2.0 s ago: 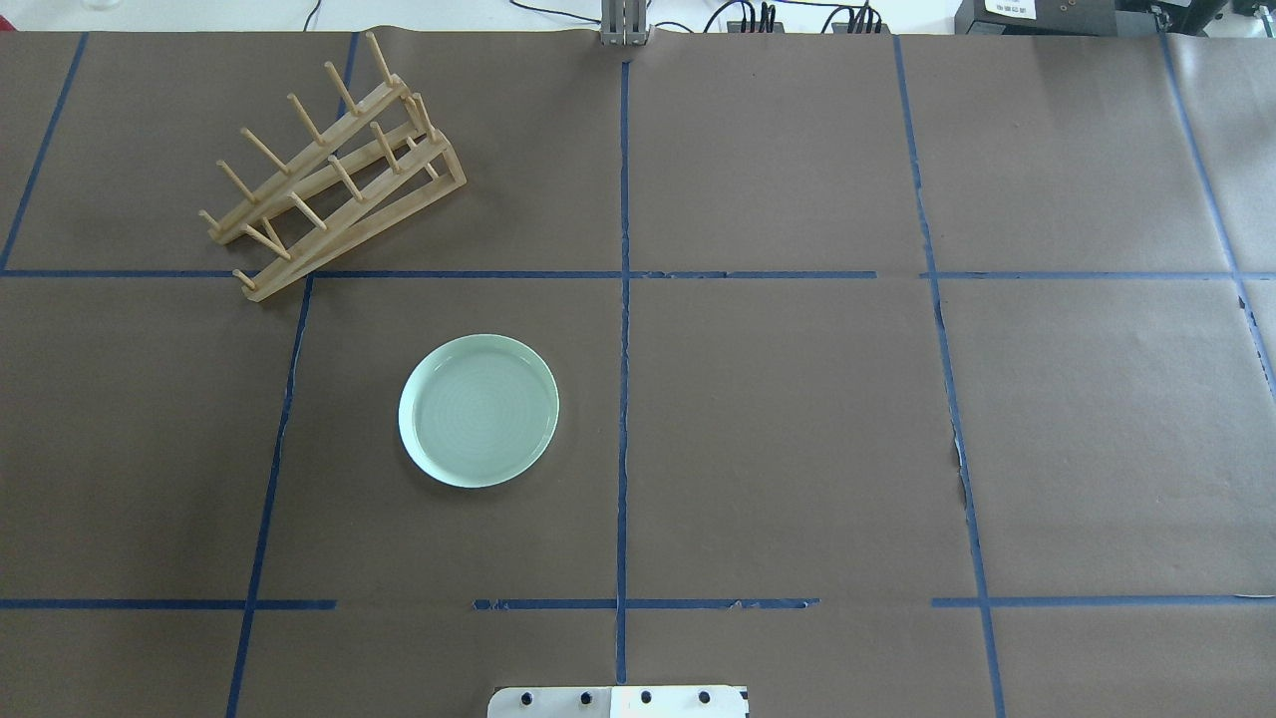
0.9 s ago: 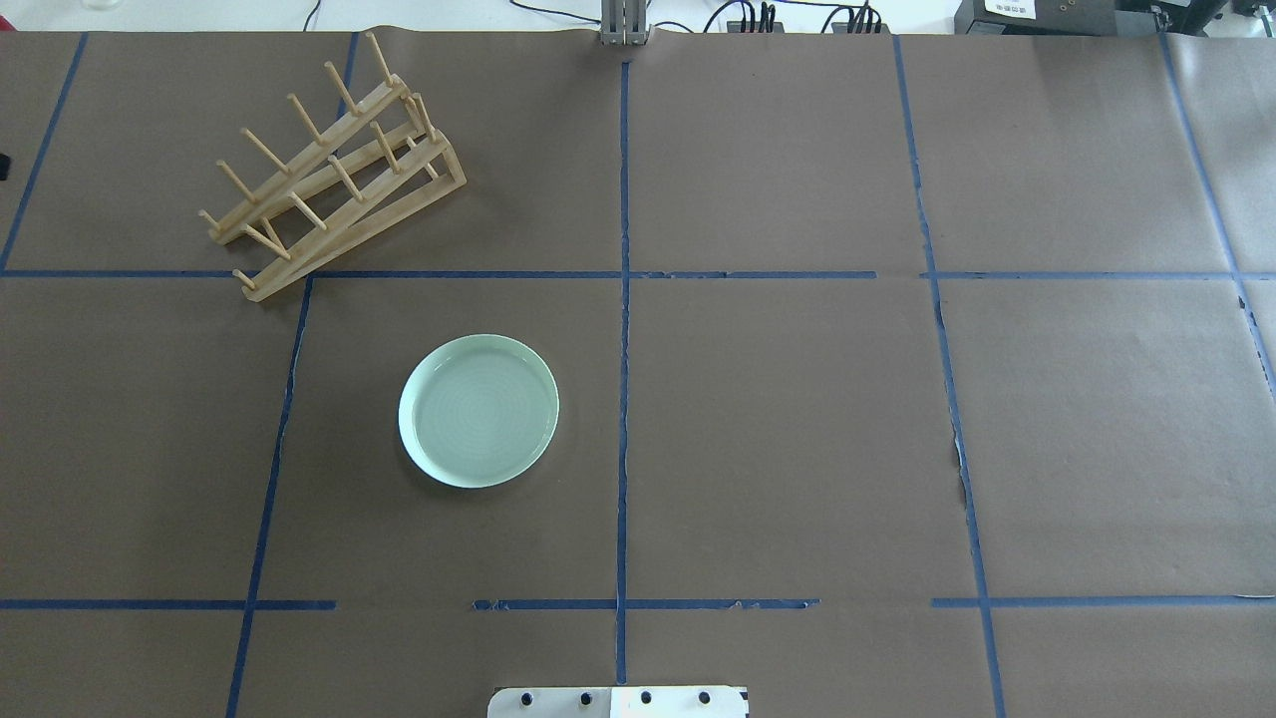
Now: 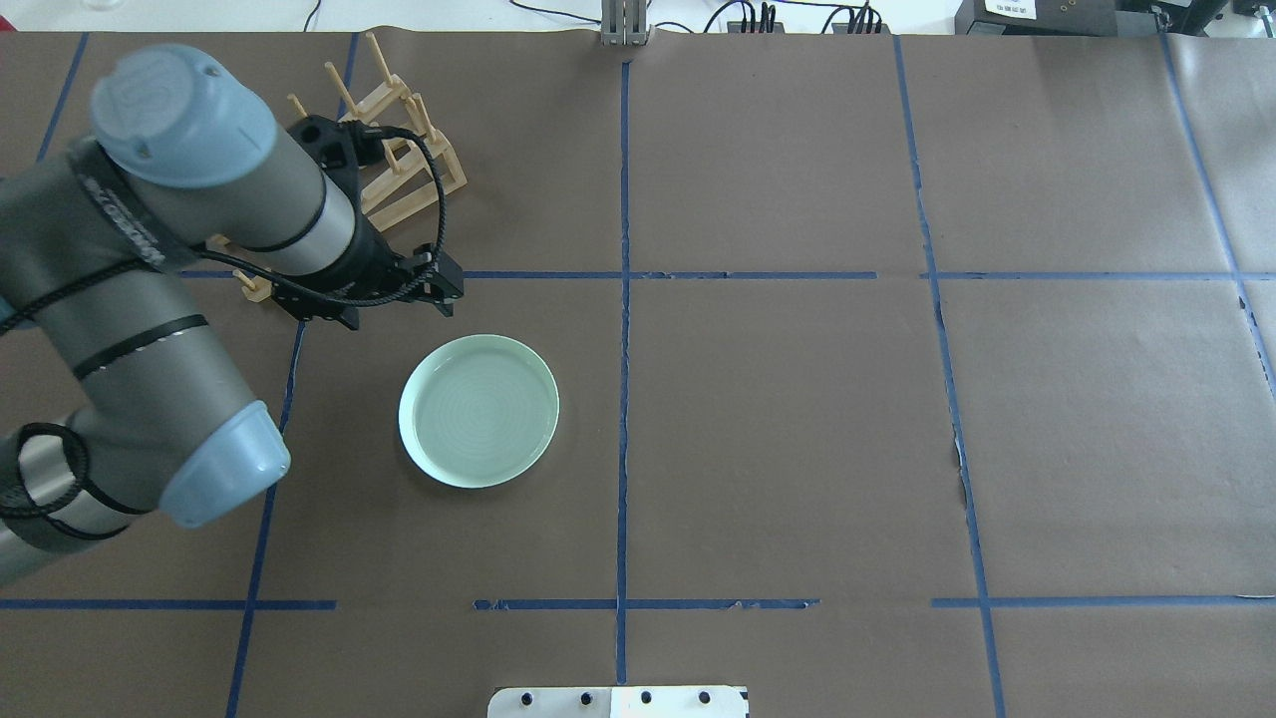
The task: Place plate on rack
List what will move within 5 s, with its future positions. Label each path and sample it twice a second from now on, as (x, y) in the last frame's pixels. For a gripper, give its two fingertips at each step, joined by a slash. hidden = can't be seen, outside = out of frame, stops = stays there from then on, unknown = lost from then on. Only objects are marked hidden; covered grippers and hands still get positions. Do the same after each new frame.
pale green plate: (478, 411) (478, 411) (478, 411) (478, 411) (478, 411) (475, 410) (471, 408) (431, 374) (391, 340) (282, 190) (238, 57)
robot's left gripper: (354, 317)/(440, 305) (455, 378)/(535, 366) (495, 408)/(570, 397) (506, 409)/(576, 398) (510, 404)/(575, 394) (523, 403)/(567, 396) (546, 400)/(549, 399) (524, 376)/(527, 376) (432, 251)/(435, 250) (293, 11)/(296, 9) outside

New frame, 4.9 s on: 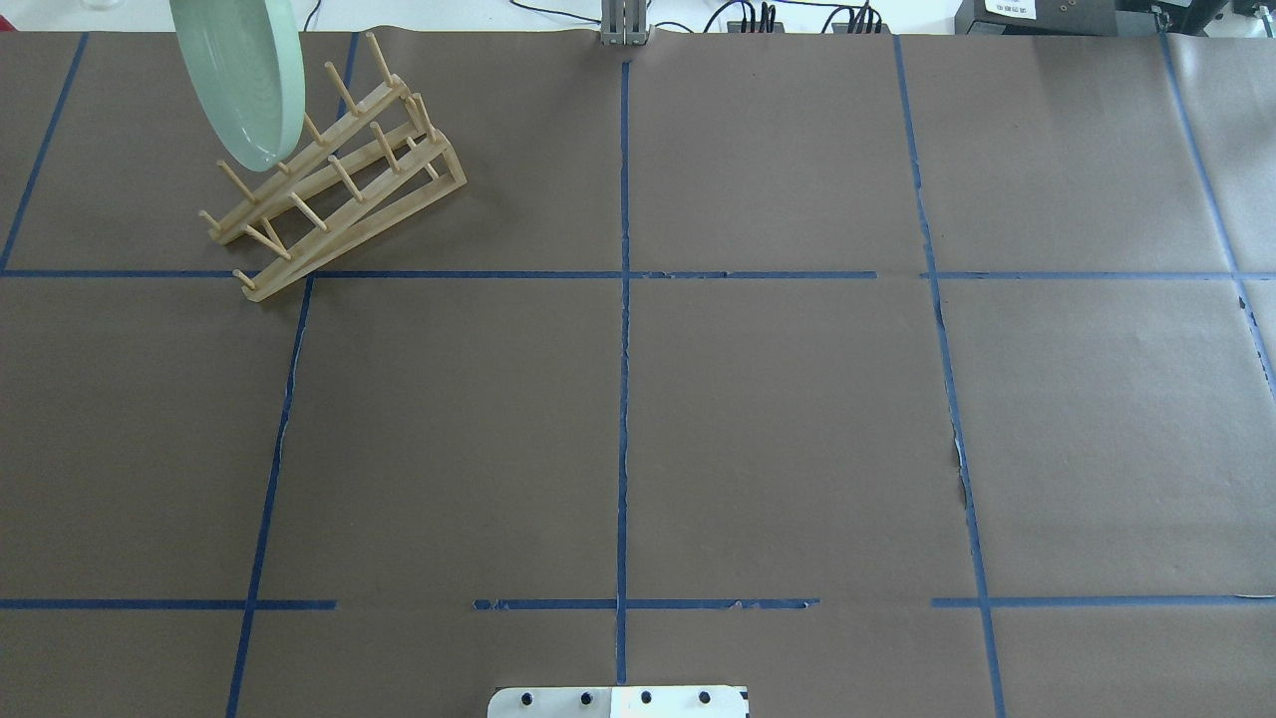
pale green plate: (237, 58) (243, 54) (267, 28) (294, 0) (338, 9) (354, 25) (353, 33) (357, 37) (361, 45) (369, 60) (369, 64)

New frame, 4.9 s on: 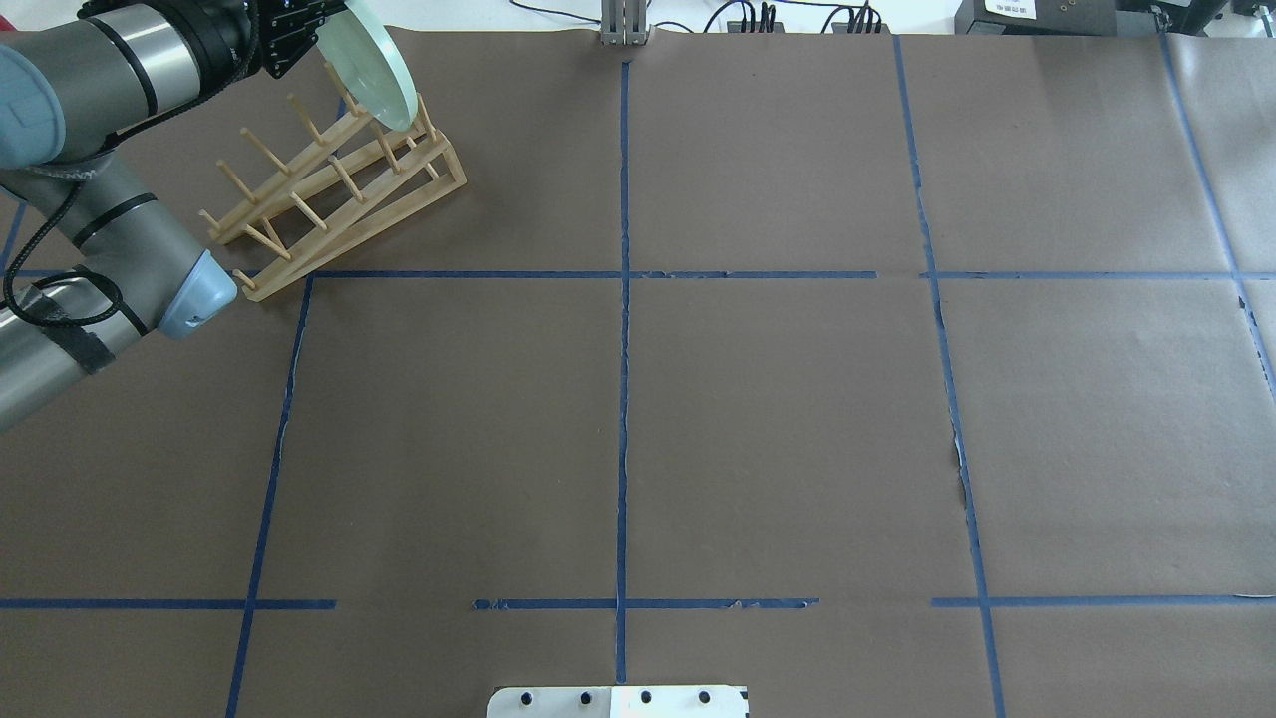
robot's left gripper: outside (336, 18)/outside (328, 29)/outside (316, 29)/outside (231, 70)/(279, 48) (77, 122)/(144, 127) outside/(13, 160) outside outside outside outside

